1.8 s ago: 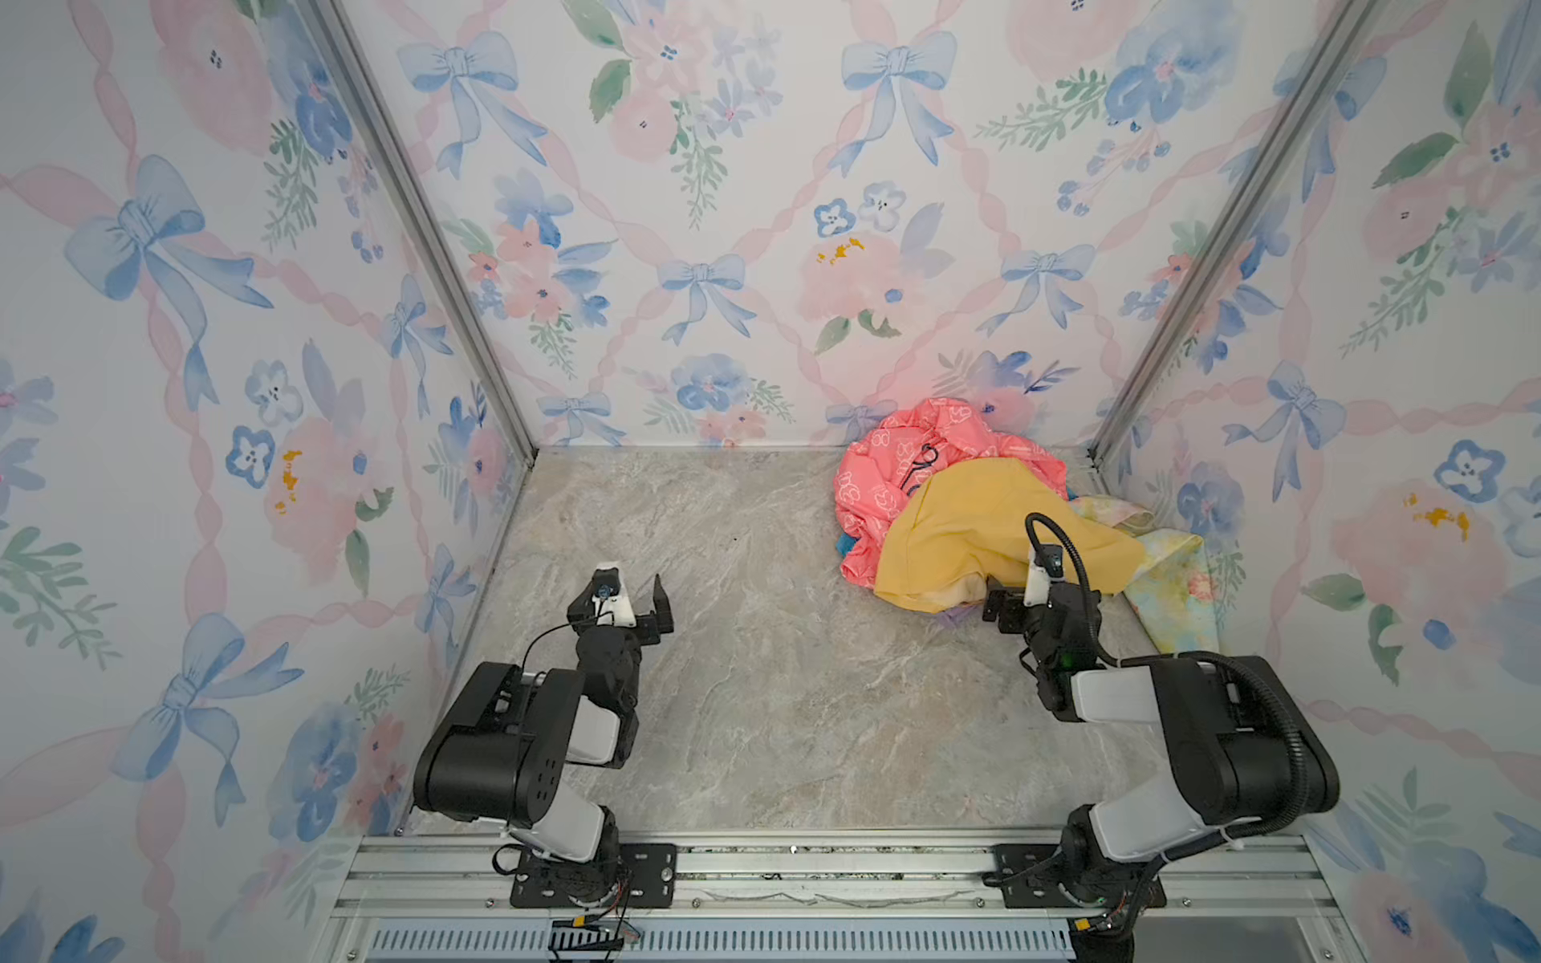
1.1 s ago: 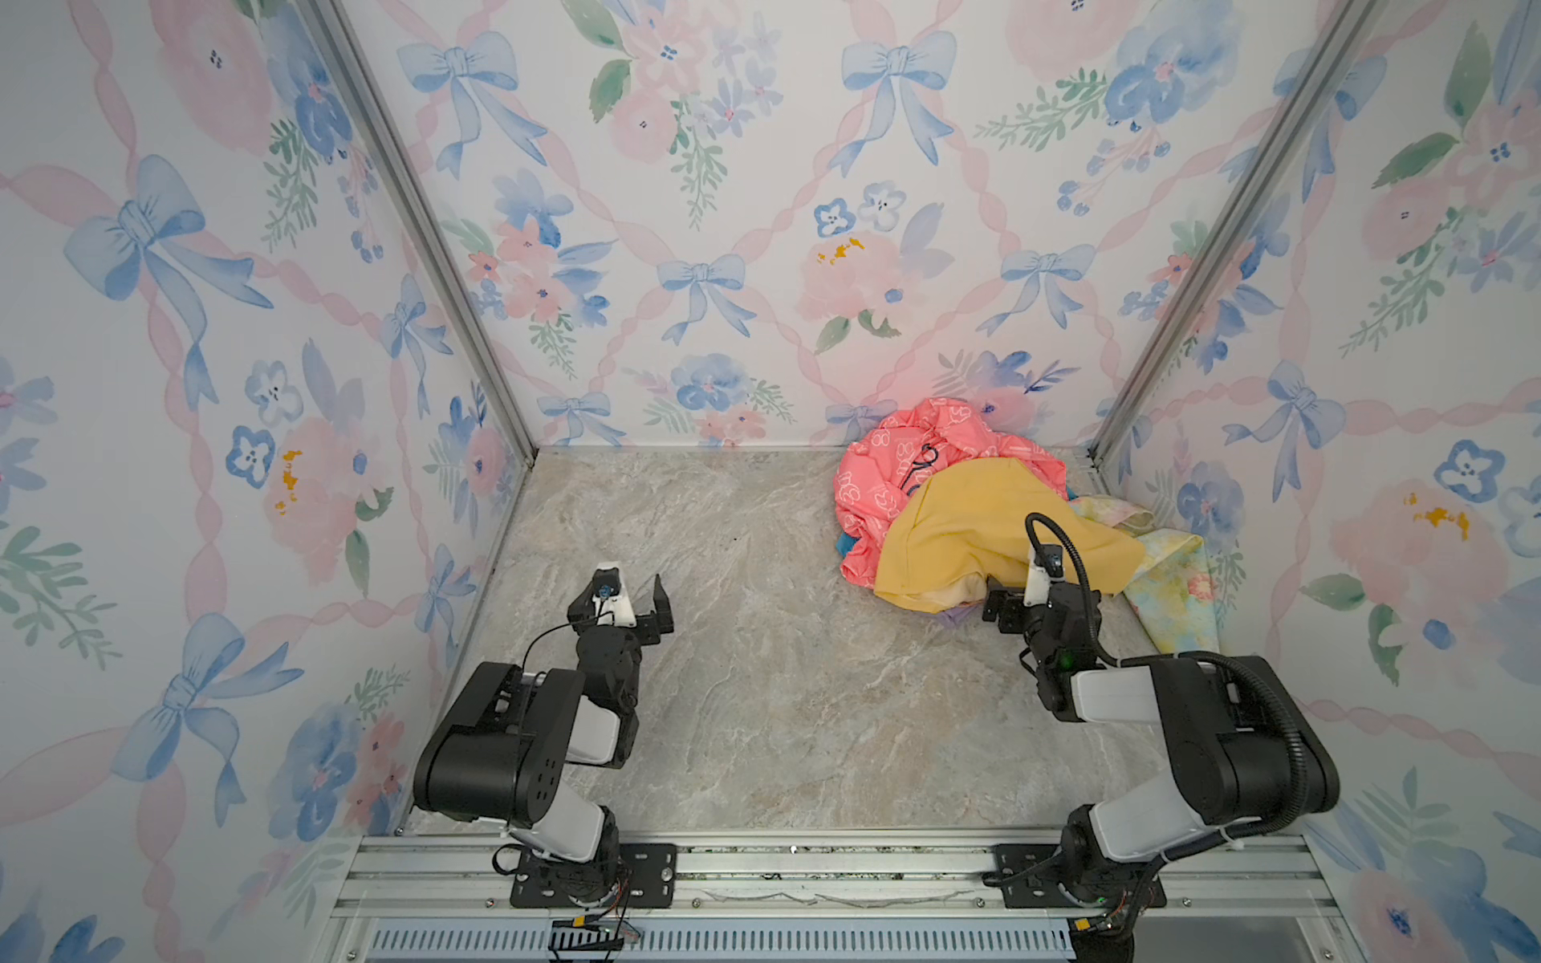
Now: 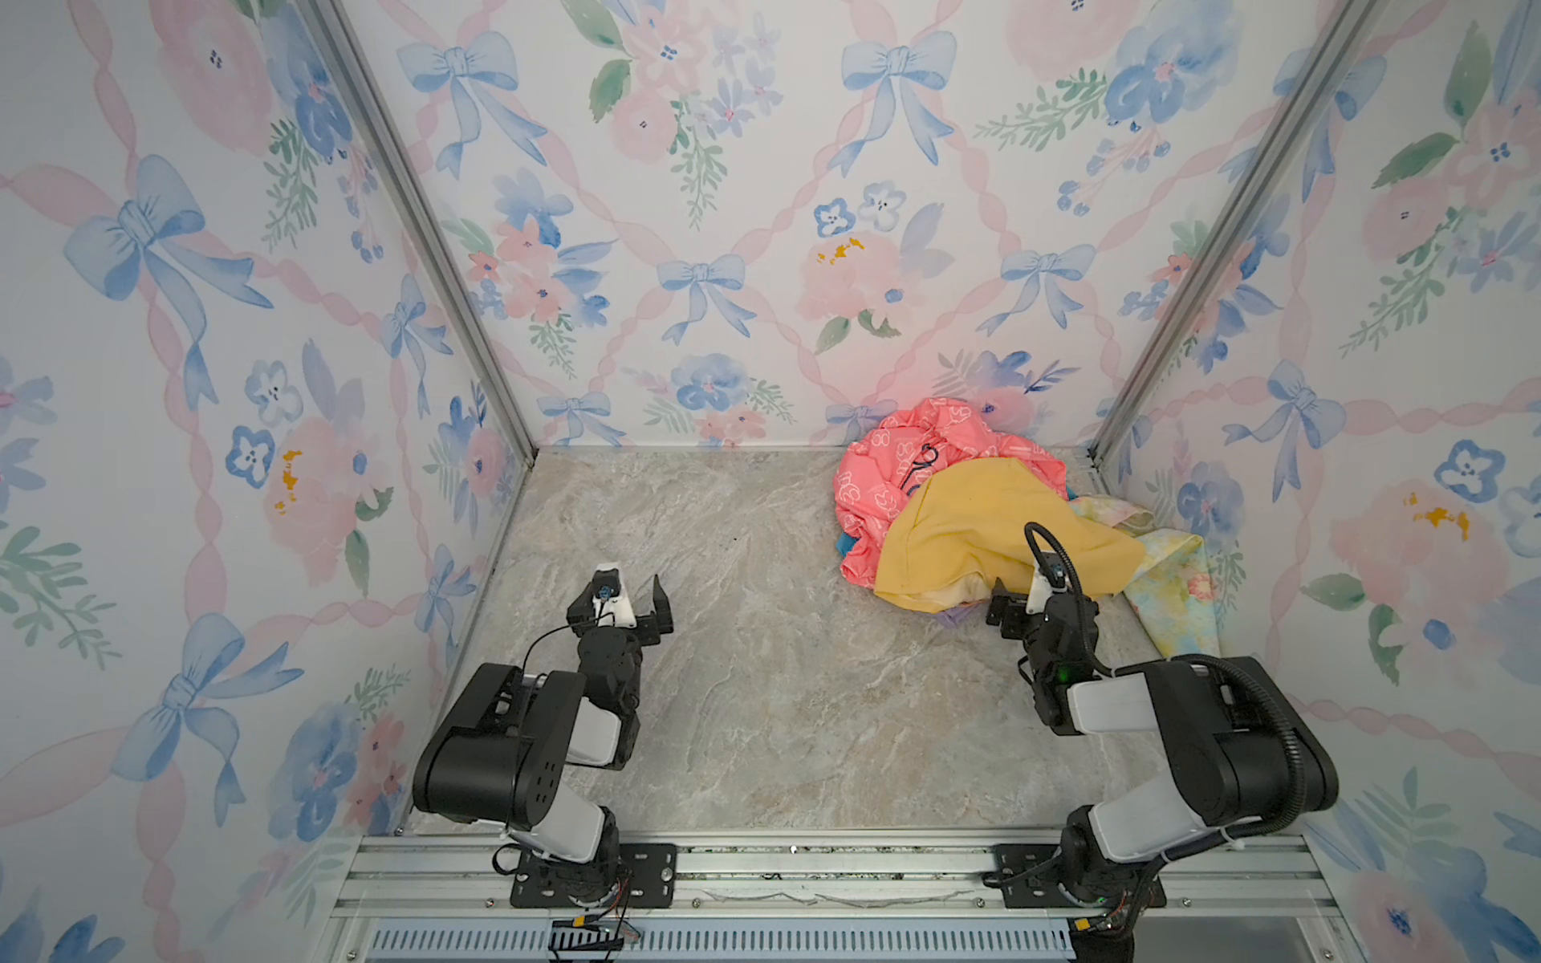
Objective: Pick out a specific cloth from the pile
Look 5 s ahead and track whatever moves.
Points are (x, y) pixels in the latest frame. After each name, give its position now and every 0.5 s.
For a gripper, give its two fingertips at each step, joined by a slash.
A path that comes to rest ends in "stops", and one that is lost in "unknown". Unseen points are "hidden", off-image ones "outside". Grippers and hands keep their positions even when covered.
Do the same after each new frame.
robot's left gripper: (596, 584)/(658, 579) (591, 544)/(655, 532) (613, 531)/(675, 517) (688, 527)/(746, 527) (751, 546)/(806, 557) (804, 570)/(858, 598) (839, 579)/(885, 628) (835, 586)/(880, 636) stops
robot's right gripper: (997, 581)/(1057, 586) (996, 589)/(1057, 593) (1023, 572)/(1090, 587) (1038, 559)/(1106, 582) (1038, 579)/(1101, 607) (1098, 491)/(1152, 529) (1118, 480)/(1166, 514) (1098, 480)/(1147, 505) (1089, 496)/(1136, 517) (1087, 494)/(1119, 510) (1112, 485)/(1114, 486)

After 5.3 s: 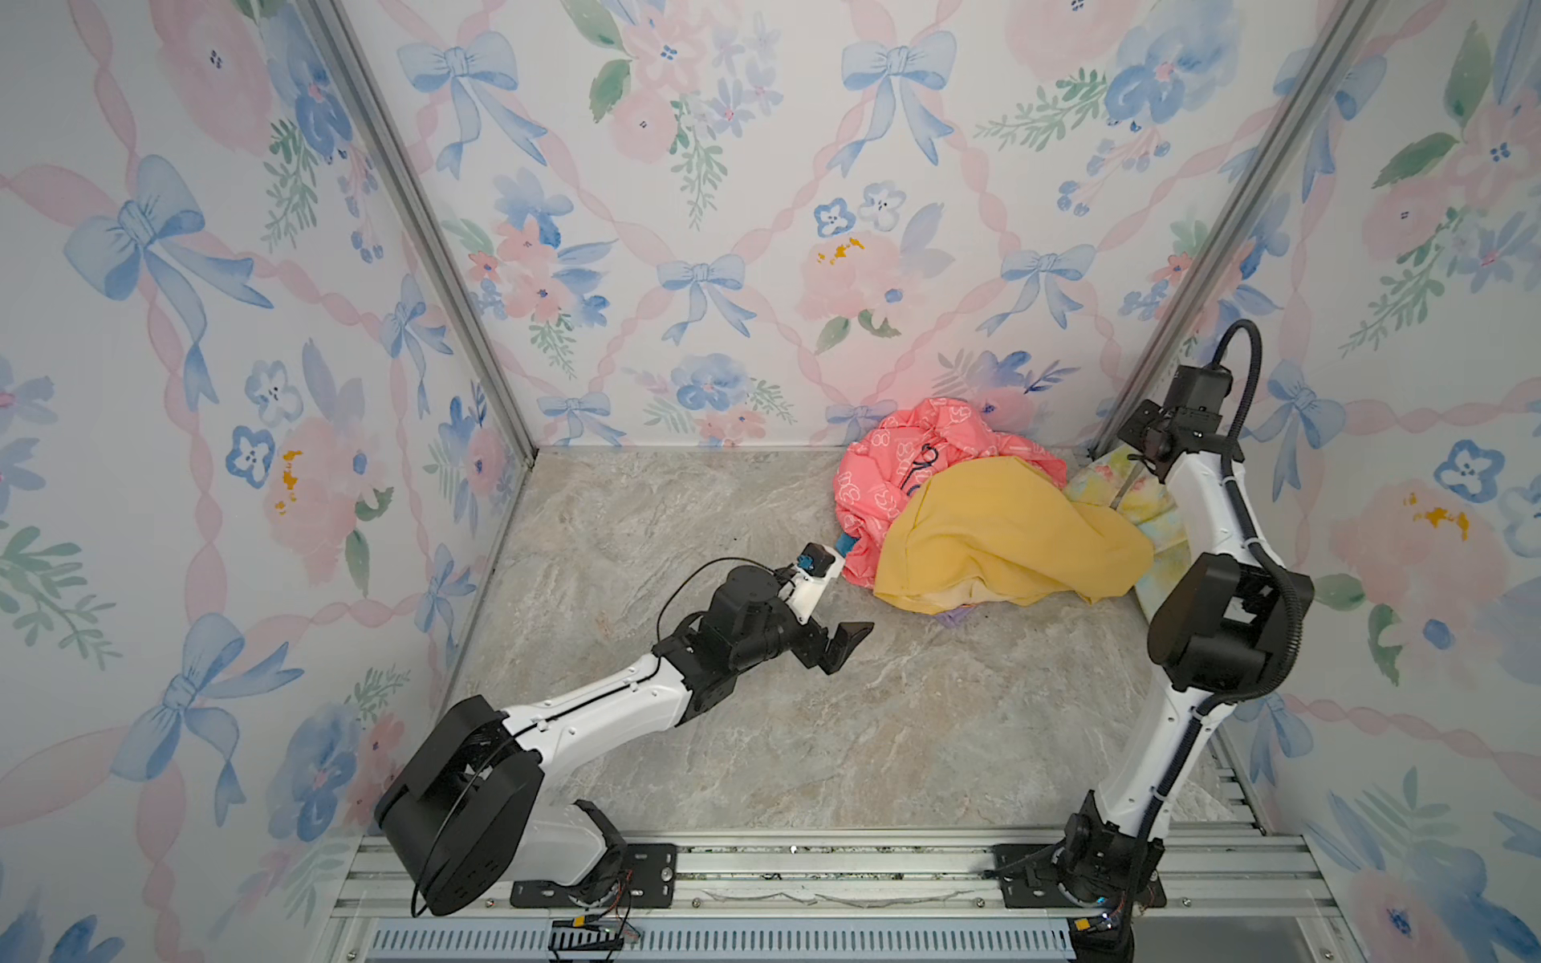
pastel floral cloth: (1149, 534) (1141, 481) (1126, 425) (1037, 365) (846, 467) (802, 511) (805, 542) (813, 530) (799, 491) (761, 489) (707, 471)
robot's left gripper: (827, 584)/(871, 626) (827, 587)/(870, 629) (822, 588)/(867, 628) (785, 548)/(836, 581) (704, 497)/(764, 517) (718, 506)/(774, 530) (736, 507)/(795, 532) (785, 479)/(788, 480) (764, 443)/(767, 444) (722, 429)/(725, 429) (664, 410)/(668, 410)
robot's right gripper: (1150, 427)/(1152, 428) (1202, 353)/(1204, 354) (1200, 268)/(1202, 270) (1100, 180)/(1103, 181) (852, 313)/(855, 313) (767, 390)/(770, 389) (763, 442)/(766, 441) (813, 461)/(814, 459) (824, 491)/(840, 484) (823, 532)/(872, 510) (841, 582)/(894, 554)

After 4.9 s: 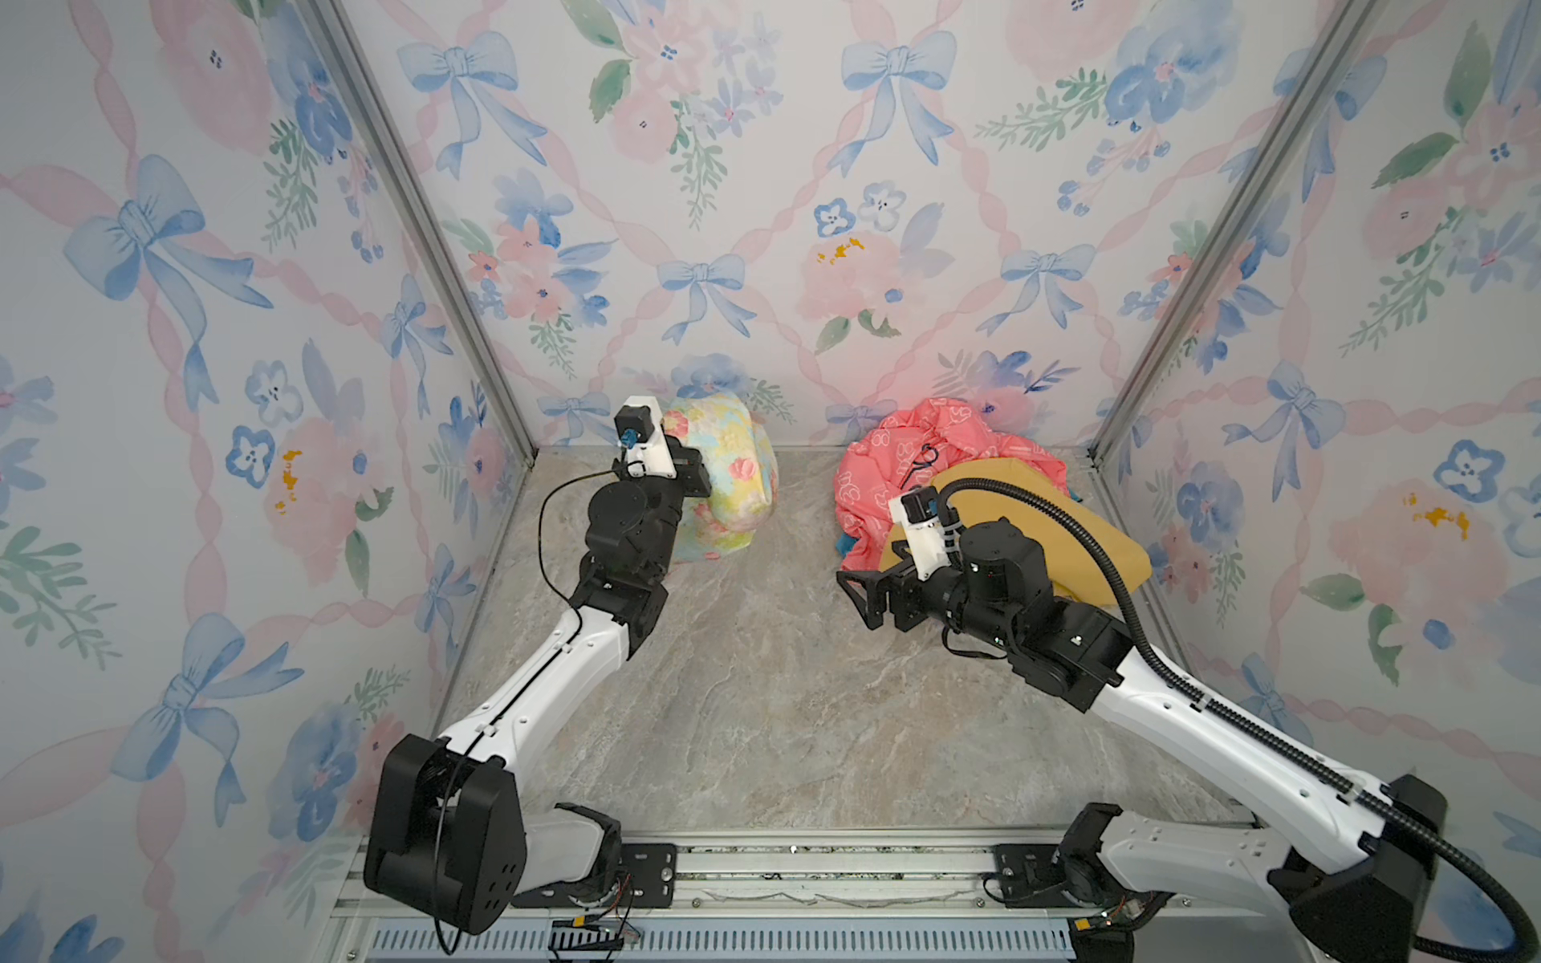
pastel floral cloth: (720, 474) (654, 456) (625, 471) (621, 506) (618, 513) (615, 517) stops
robot's left gripper: (677, 412)/(681, 412) (607, 401)/(610, 401) (589, 409)/(591, 408) (601, 449)/(603, 448) (596, 470)/(597, 468) (581, 503)/(599, 485) (568, 508)/(601, 474) (565, 480)/(599, 447) (565, 462)/(613, 437) (569, 480)/(626, 467) (575, 580)/(636, 568)
robot's right gripper: (839, 575)/(893, 546) (840, 595)/(893, 567) (845, 590)/(899, 564) (862, 575)/(917, 555) (876, 570)/(931, 557) (873, 570)/(927, 557) (875, 568)/(929, 555) (885, 574)/(938, 560) (917, 567)/(973, 554) (979, 559)/(1044, 555) (1011, 577)/(1076, 584)

